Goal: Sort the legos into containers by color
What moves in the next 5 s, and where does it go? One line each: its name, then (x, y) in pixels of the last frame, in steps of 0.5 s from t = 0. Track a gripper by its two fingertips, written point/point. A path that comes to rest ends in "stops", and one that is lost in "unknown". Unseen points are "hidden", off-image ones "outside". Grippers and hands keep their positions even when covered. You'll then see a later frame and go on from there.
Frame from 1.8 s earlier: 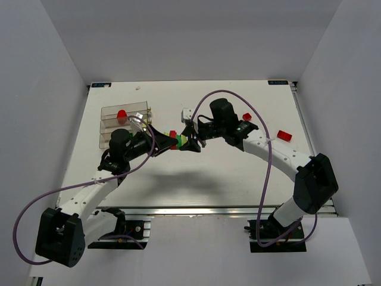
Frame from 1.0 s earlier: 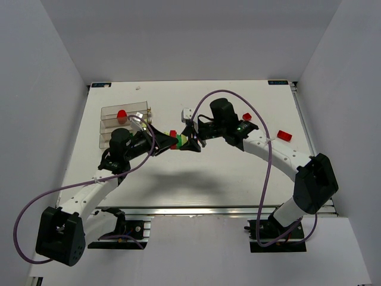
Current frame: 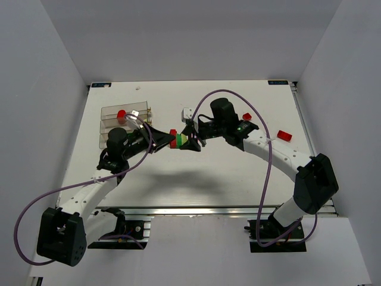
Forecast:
red lego brick: (173, 139) (173, 138) (167, 136) (164, 140) (164, 143) (165, 143) (164, 142) (160, 138) (155, 133) (132, 113) (122, 104)
dark green lego brick: (179, 141) (179, 140) (173, 138) (170, 142) (170, 146) (171, 147) (171, 147) (172, 147) (173, 147) (177, 151) (179, 150)
rounded lime lego brick: (183, 141) (184, 140) (179, 139) (175, 143) (175, 147) (175, 148) (175, 148) (177, 148) (178, 149) (182, 152) (185, 151)
robot's left gripper: (173, 139)/(175, 136) (173, 139)/(175, 136) (167, 136)/(170, 134) (163, 137)/(167, 139) (163, 141)/(166, 144) (163, 140)/(167, 143) (164, 139)/(167, 142) (162, 139)/(165, 142) (154, 131)/(158, 134) (122, 113)/(127, 109) (116, 102)/(119, 96)
robot's right gripper: (179, 148)/(179, 137) (179, 148)/(179, 135) (180, 151)/(180, 134) (181, 149)/(179, 137) (175, 148)/(173, 138) (169, 150)/(167, 144) (169, 148)/(167, 144) (169, 147)/(168, 143) (173, 149)/(171, 145) (177, 153)/(175, 148) (179, 152)/(179, 147)

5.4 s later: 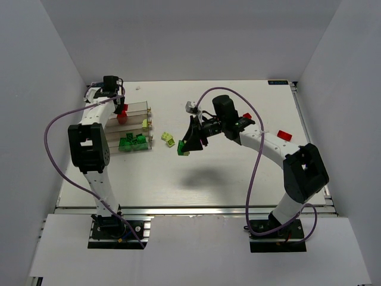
red lego brick: (123, 108) (124, 111) (134, 115) stops
dark green lego brick: (181, 148) (181, 148) (182, 148) (182, 140) (177, 135) (171, 138) stops
rounded lime lego brick: (186, 149) (186, 149) (187, 149) (186, 141) (182, 137) (176, 139) stops
robot's left gripper: (119, 110)/(120, 103) (121, 114)/(122, 107) (121, 113)/(123, 97) (124, 108)/(125, 106) (142, 135)/(150, 130) (157, 137)/(163, 139) (163, 136)/(167, 140) (165, 139)/(168, 142) (168, 139)/(170, 140) stops
robot's right gripper: (180, 150)/(180, 145) (181, 149)/(180, 144) (181, 149)/(181, 144) (181, 144)/(181, 137) (177, 137)/(177, 130) (170, 140)/(170, 135) (169, 139)/(168, 135) (168, 137)/(167, 134) (168, 138)/(168, 135) (169, 138)/(168, 135) (171, 138)/(170, 131)

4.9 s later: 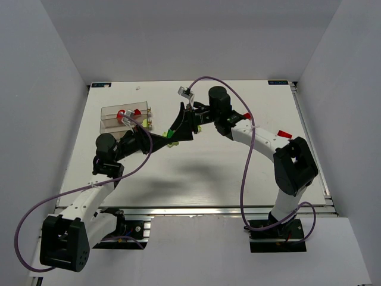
dark green lego brick: (170, 136) (170, 134) (165, 132) (148, 125) (119, 126) (118, 129) (117, 131) (118, 134) (120, 138) (121, 142) (120, 141)
rounded lime lego brick: (174, 138) (174, 136) (173, 136) (176, 126) (158, 111) (150, 116) (143, 122) (132, 127) (123, 129) stops
robot's left gripper: (169, 139)/(170, 140) (169, 137)/(171, 138) (163, 134)/(165, 135) (145, 127)/(150, 126) (117, 131)/(122, 126) (112, 137)/(118, 132) (114, 139)/(119, 134) (117, 139)/(123, 135) (121, 142)/(127, 137) (120, 143)/(125, 137) (117, 139)/(125, 129)
robot's right gripper: (169, 139)/(168, 132) (174, 138)/(173, 133) (174, 137)/(173, 134) (175, 128)/(175, 125) (157, 114)/(160, 109) (140, 115)/(144, 110) (137, 117)/(140, 112) (134, 125)/(141, 111) (157, 106)/(157, 106) (188, 118)/(188, 116) (208, 120)/(212, 114)

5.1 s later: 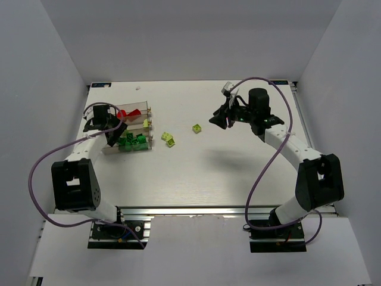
small square lime lego brick: (171, 142) (171, 142) (171, 142) (171, 142) (171, 142) (173, 140) (144, 124) (131, 126) (129, 126) (139, 125) (139, 125)
robot's left gripper: (116, 139)/(125, 128) (129, 120)/(134, 115) (164, 134)/(180, 127) (163, 143)/(178, 136) (164, 145)/(174, 140) (170, 141)/(176, 138) (140, 120)/(146, 116) (126, 127)/(132, 123) (123, 127)/(129, 123) (115, 127)/(129, 117) (108, 133)/(124, 121)
robot's right gripper: (209, 120)/(213, 114) (222, 120)/(229, 115) (220, 125)/(233, 118) (220, 126)/(233, 119) (220, 125)/(232, 119) (219, 125)/(231, 118) (216, 131)/(222, 124) (213, 133)/(220, 124) (210, 134)/(217, 125) (188, 135)/(196, 123) (169, 141)/(176, 127)

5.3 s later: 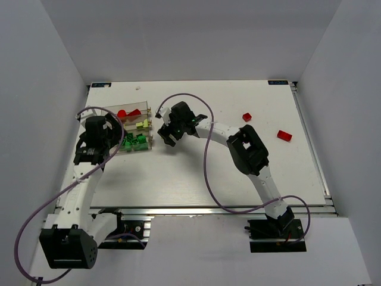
rectangular lime lego brick: hidden (165, 135) (155, 125) (137, 114) (131, 119) (132, 117) (132, 125) hidden hidden hidden (132, 125)
robot's left gripper: (105, 141)/(121, 129) (102, 145)/(118, 133) (102, 145)/(119, 133) (101, 146)/(118, 134) (100, 147)/(117, 135) (100, 147)/(117, 135) (101, 146)/(118, 135) (141, 133)/(152, 129) (181, 126)/(197, 122) (187, 132)/(202, 124) (189, 131)/(199, 124)
robot's right gripper: (166, 142)/(173, 130) (165, 138)/(168, 133) (158, 129)/(161, 123) (133, 116)/(135, 110) (131, 119)/(135, 114) (131, 120)/(136, 111) (134, 130)/(140, 116) (174, 95)/(174, 95) (227, 112)/(236, 106) (238, 123)/(247, 119) (239, 124)/(249, 120)

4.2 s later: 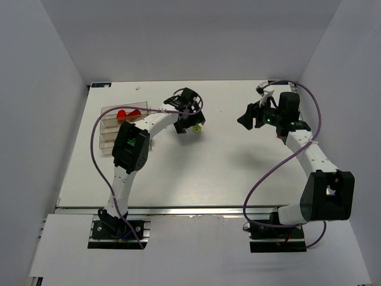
small square lime lego brick: (197, 129) (196, 128) (196, 128) (190, 130) (160, 126) (124, 121) (121, 122) (119, 122) (109, 128) hidden hidden
robot's left gripper: (186, 131)/(202, 124) (187, 132)/(200, 124) (189, 131)/(197, 126) (187, 133)/(193, 130) (167, 119)/(173, 115) (120, 118)/(126, 114) (115, 122)/(121, 118) (112, 121)/(118, 117) (107, 123)/(119, 115) (126, 121)/(138, 109) (132, 126)/(143, 116)
robot's right gripper: (237, 120)/(247, 114) (238, 124)/(248, 120) (239, 125)/(248, 120) (240, 125)/(246, 122) (235, 127)/(235, 127) (229, 131)/(229, 131) (229, 131)/(229, 131) (228, 131)/(229, 130) (229, 129)/(232, 126) (259, 121)/(273, 120) (279, 125)/(288, 117)

